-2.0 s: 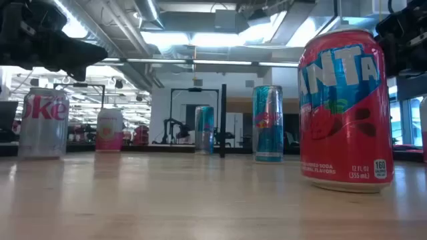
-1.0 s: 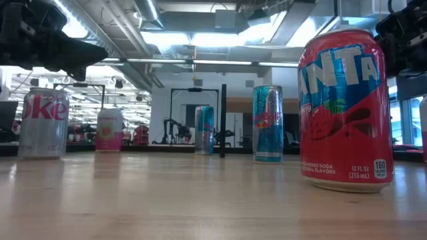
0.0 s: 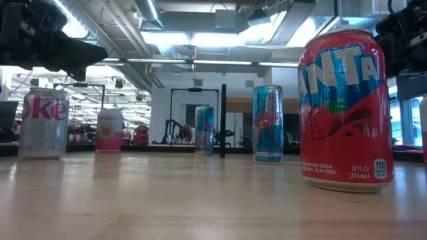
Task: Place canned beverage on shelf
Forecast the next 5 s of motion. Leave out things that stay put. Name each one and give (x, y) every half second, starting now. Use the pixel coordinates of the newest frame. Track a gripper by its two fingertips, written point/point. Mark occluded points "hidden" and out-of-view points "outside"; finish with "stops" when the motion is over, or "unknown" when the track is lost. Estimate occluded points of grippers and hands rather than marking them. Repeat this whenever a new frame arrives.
robot's left gripper: (107, 54)/(105, 52) (107, 54)/(105, 52) (105, 14)/(103, 11) (110, 16)/(109, 13) (109, 7)/(107, 4) stops
robot's right gripper: (339, 65)/(339, 65) (339, 65)/(339, 65) (338, 60)/(338, 60) (325, 50)/(325, 50) (289, 13)/(289, 13) (261, 21)/(260, 30) (258, 44)/(255, 64) (259, 65)/(258, 82) (259, 89)/(257, 102) (260, 104)/(260, 107) (260, 112)/(260, 113)

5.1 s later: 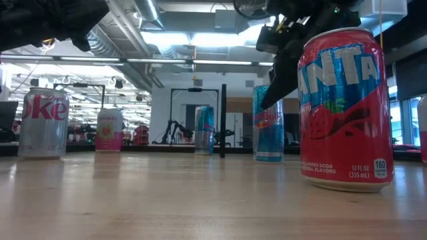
blue and silver Red Bull can: (268, 124) (260, 79) (253, 41) (248, 56) (246, 61) (242, 62) (242, 73) (243, 75) (240, 75) stops
robot's left gripper: (109, 8)/(107, 5) (110, 10)/(108, 7) (119, 20)/(118, 17) (134, 23)/(133, 21) (136, 27)/(136, 26) (137, 24)/(137, 23) stops
robot's right gripper: (262, 110)/(260, 112) (255, 53)/(254, 59) (251, 30)/(251, 36) (245, 44)/(246, 49) (242, 57)/(242, 60) (240, 66)/(239, 70) (238, 70)/(237, 73) (238, 75)/(237, 79) (233, 72)/(232, 76) (243, 56)/(244, 60) (279, 39)/(277, 50)

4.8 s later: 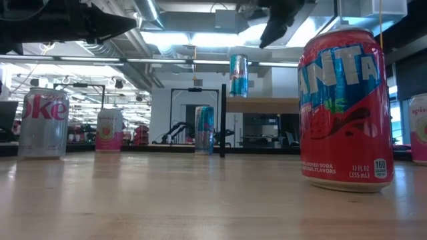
pink and white Spindrift can: (420, 130) (420, 130) (420, 130) (420, 130) (420, 130) (420, 130) (424, 130) (422, 128) (403, 118) (377, 116) hidden
robot's right gripper: (263, 43)/(263, 50) (306, 46)/(305, 58) (370, 73)/(371, 83) (410, 95)/(415, 102) (421, 107)/(426, 113) (423, 116)/outside outside outside (392, 102)/(390, 107) (366, 111)/(356, 115) (348, 91)/(333, 102)

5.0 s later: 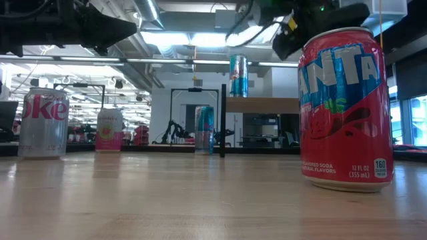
pink and white Spindrift can: hidden hidden hidden hidden hidden hidden hidden hidden (269, 65) (269, 69) (269, 76)
robot's right gripper: (348, 91)/(333, 102) (357, 62)/(339, 76) (358, 77)/(342, 93) (347, 85)/(327, 99) (347, 109)/(328, 119) (340, 118)/(329, 123) (325, 52)/(314, 62) (302, 27)/(299, 34) (275, 50)/(276, 57) (265, 73)/(267, 79) (264, 72)/(267, 79)

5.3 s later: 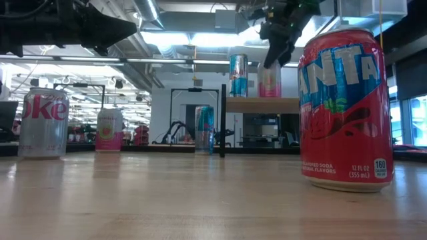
blue and silver Red Bull can: (204, 130) (204, 130) (204, 130) (204, 130) (204, 130) (204, 130) (204, 130) (204, 130) (204, 125) (200, 101) (197, 78)
robot's left gripper: (137, 29)/(136, 27) (144, 29)/(143, 27) (168, 25)/(168, 23) (169, 24)/(170, 22) (172, 45)/(174, 40) (172, 51)/(176, 44) (175, 67)/(181, 61) (189, 88)/(202, 84) (195, 111)/(210, 109) (199, 122)/(213, 122) (200, 102)/(205, 102)
robot's right gripper: (266, 67)/(269, 75) (276, 21)/(272, 37) (297, 28)/(281, 43) (297, 42)/(279, 49) (314, 47)/(289, 60) (313, 53)/(289, 67) (307, 68)/(285, 81) (306, 65)/(284, 79) (306, 65)/(284, 79) (305, 63)/(283, 78) (311, 69)/(287, 80)

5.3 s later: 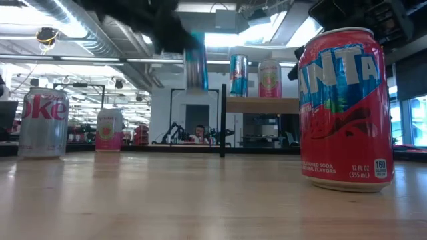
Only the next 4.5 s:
blue and silver Red Bull can: (195, 63) (226, 40) (238, 46) (238, 62) (239, 68) stops
robot's left gripper: (197, 51)/(200, 46) (227, 13)/(230, 6) (246, 44)/(247, 39) (241, 56)/(243, 51) (241, 63)/(243, 59) (241, 64)/(246, 59) (236, 41)/(243, 34) (199, 28)/(206, 23) (148, 66)/(159, 68) (115, 93)/(125, 99)
robot's right gripper: (316, 73)/(290, 83) (316, 50)/(291, 64) (320, 59)/(294, 73) (319, 58)/(294, 72) (318, 56)/(293, 70) (318, 56)/(293, 70) (319, 57)/(293, 71) (317, 54)/(292, 70) stops

